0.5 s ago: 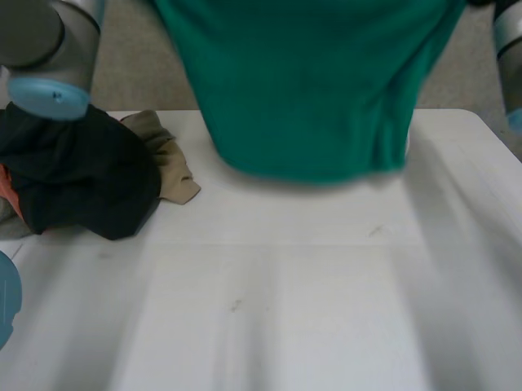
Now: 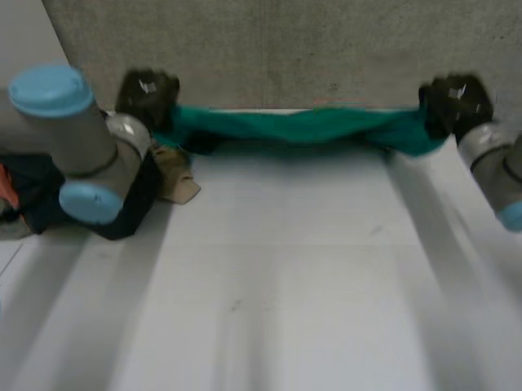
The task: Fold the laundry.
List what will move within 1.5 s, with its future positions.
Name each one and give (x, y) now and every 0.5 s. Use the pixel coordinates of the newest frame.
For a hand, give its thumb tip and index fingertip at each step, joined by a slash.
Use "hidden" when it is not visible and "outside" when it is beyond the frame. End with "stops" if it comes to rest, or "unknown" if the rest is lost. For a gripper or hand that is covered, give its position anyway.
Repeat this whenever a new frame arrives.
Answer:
green towel: (300, 129) (308, 184) (308, 184) (320, 234)
left black-gloved robot hand: (173, 110)/(167, 116) (189, 181)/(181, 189) (182, 183)/(175, 192) (187, 265)/(177, 275)
right black-gloved robot hand: (424, 108)/(431, 119) (427, 200)/(435, 209) (439, 204)/(446, 214) (493, 246)/(503, 258)

